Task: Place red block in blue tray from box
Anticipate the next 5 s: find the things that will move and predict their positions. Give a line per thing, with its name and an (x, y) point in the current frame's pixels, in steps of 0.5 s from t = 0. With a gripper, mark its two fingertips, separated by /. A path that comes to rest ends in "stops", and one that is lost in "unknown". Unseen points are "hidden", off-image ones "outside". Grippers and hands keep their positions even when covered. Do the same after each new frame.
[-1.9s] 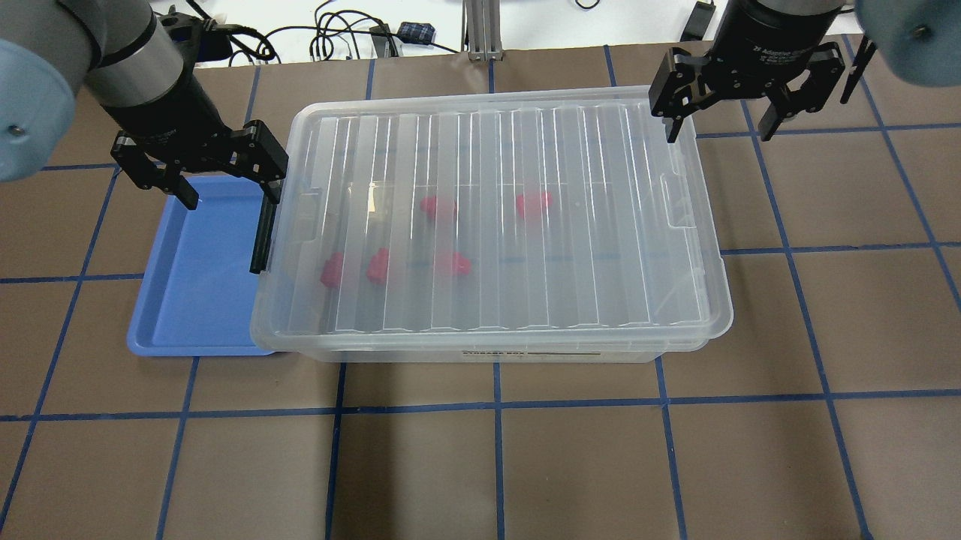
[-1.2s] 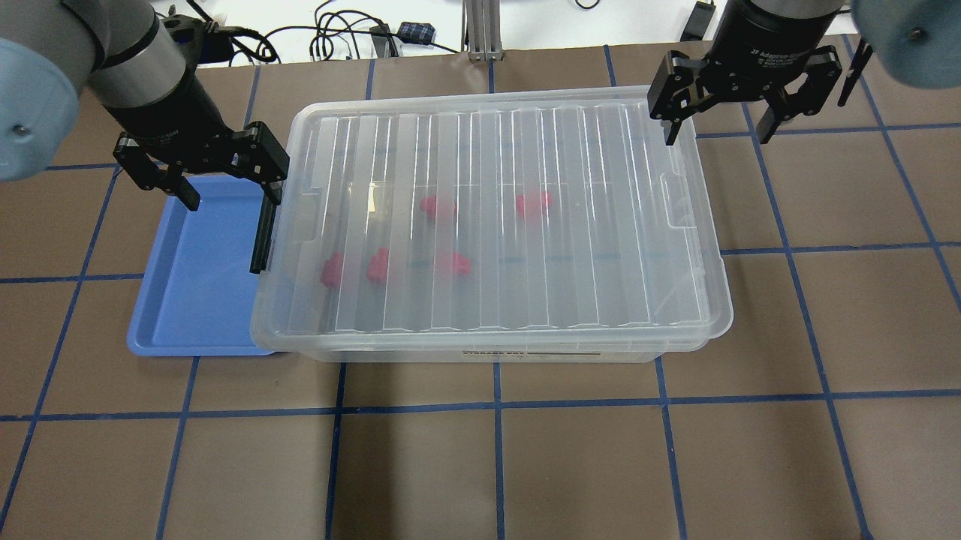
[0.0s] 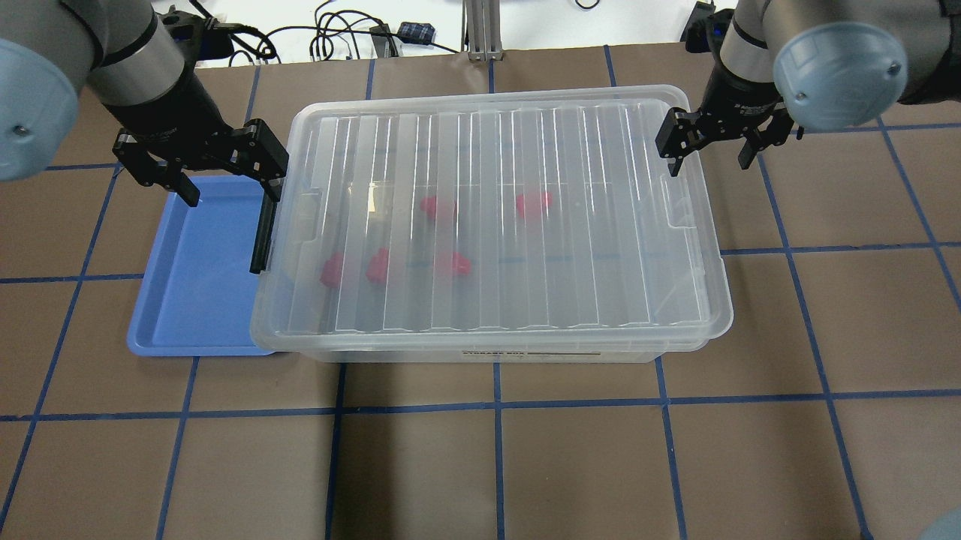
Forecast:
clear plastic box lid: (493, 213) (495, 213) (503, 211) (527, 211) (558, 210) (597, 210) (632, 208) (647, 208) (669, 208) (674, 209) (678, 210)
robot's left gripper: (200, 200)/(276, 195) (218, 192)/(290, 185) (217, 192)/(289, 184) (211, 185)/(283, 176) (211, 186)/(283, 178) (213, 188)/(284, 180) (236, 193)/(304, 186) (278, 195)/(342, 192) (311, 216)/(366, 215) (335, 239)/(381, 239) (343, 247)/(387, 247)
robot's right gripper: (674, 169)/(739, 163) (678, 193)/(741, 188) (687, 192)/(750, 186) (715, 189)/(777, 182) (747, 188)/(808, 179) (789, 186)/(849, 174) (823, 185)/(884, 171) (846, 184)/(907, 169) (863, 186)/(924, 172) (871, 187)/(933, 174) (882, 175)/(946, 161)

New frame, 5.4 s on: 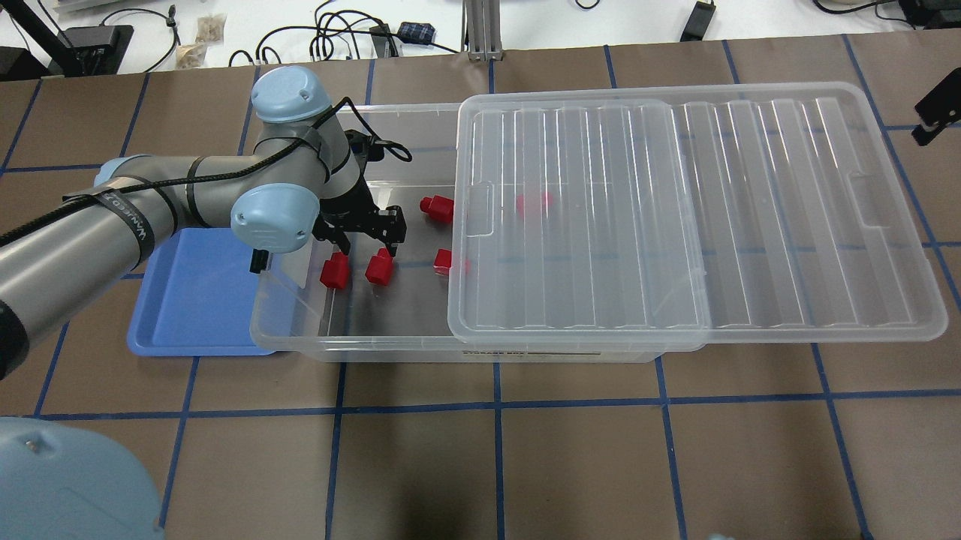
red block: (380, 267) (380, 267) (378, 262) (371, 247) (364, 232) (317, 196) (262, 168) (204, 204) (189, 234) (205, 247) (212, 252)
robot's left gripper: (350, 251)/(392, 251) (354, 262)/(394, 264) (357, 267)/(393, 268) (369, 268)/(384, 269) (362, 241)/(377, 241) (330, 194)/(348, 192) (221, 165)/(240, 161) (156, 207)/(173, 204) (184, 237)/(199, 235) (206, 254)/(220, 253) (211, 259)/(227, 258)
robot's right gripper: (920, 138)/outside (854, 112)/(941, 106) (695, 123)/(784, 124) (672, 127)/(760, 128) (671, 127)/(759, 127) (669, 122)/(756, 123) stops

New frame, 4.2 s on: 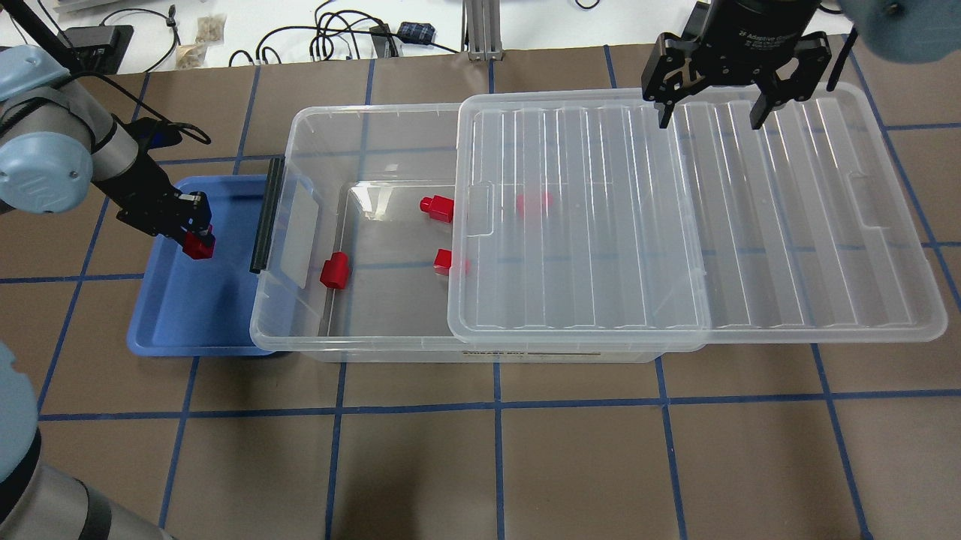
red block: (197, 241) (209, 250) (214, 252) (217, 255) stops
robot's left gripper: (193, 245)/(207, 243) (210, 257)/(223, 256) (207, 260)/(229, 258) (181, 241)/(228, 234) (148, 179)/(208, 170) (173, 161)/(244, 155) (208, 196)/(281, 194) (204, 199)/(277, 198) stops

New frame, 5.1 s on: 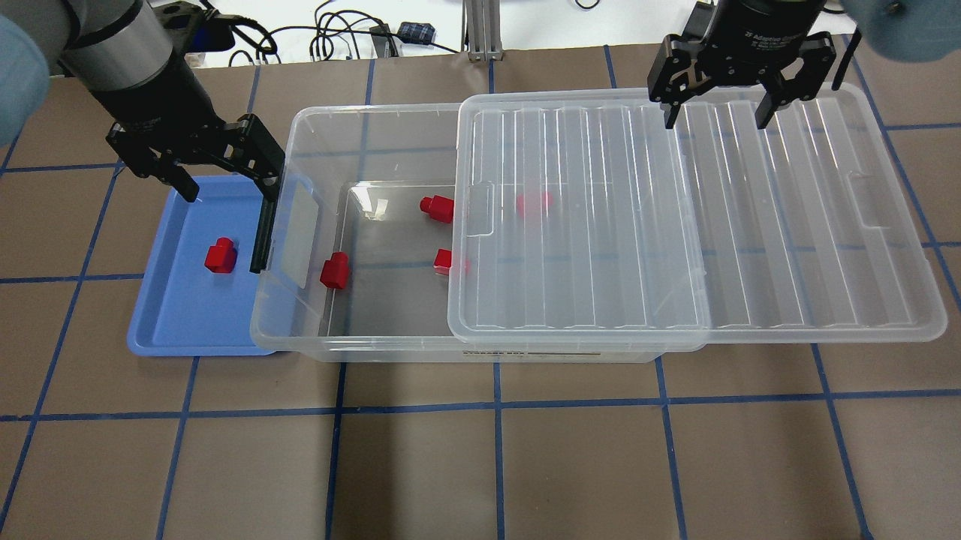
clear plastic box lid: (682, 210) (682, 210) (682, 210) (682, 210) (682, 210) (657, 209) (633, 209) (584, 210) (534, 212) (513, 212) (498, 212)
robot's right gripper: (700, 115)/(786, 114) (871, 118)/(952, 109) outside (959, 223)/outside (930, 220)/outside (891, 214)/(955, 218) (858, 214)/(922, 218) (798, 208)/(862, 213) (758, 205)/(822, 211) (738, 207)/(802, 211) (722, 207)/(785, 209)

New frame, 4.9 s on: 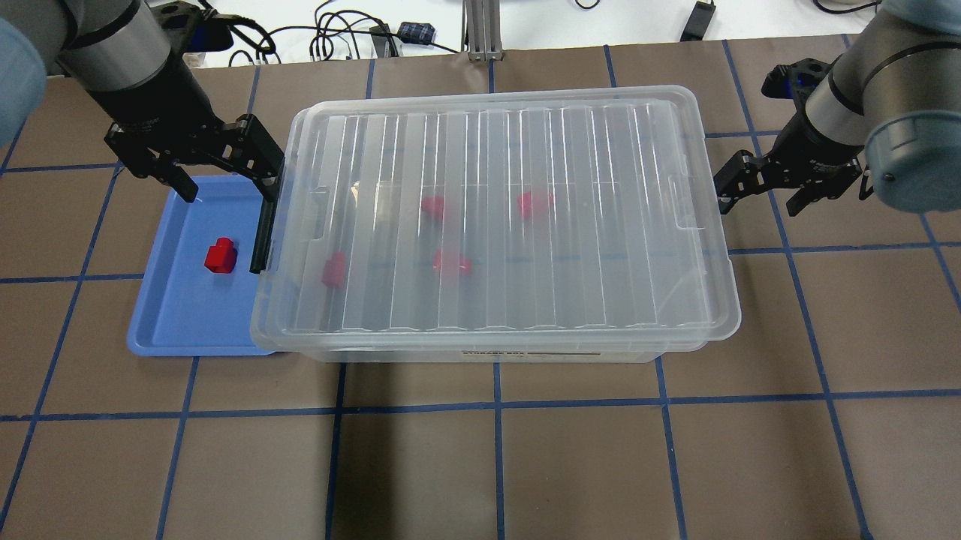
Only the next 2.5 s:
robot's right gripper: (724, 208)/(787, 210) (732, 184)/(798, 185) (759, 140)/(837, 140) (684, 135)/(771, 141) (653, 149)/(739, 155) (653, 150)/(739, 155)

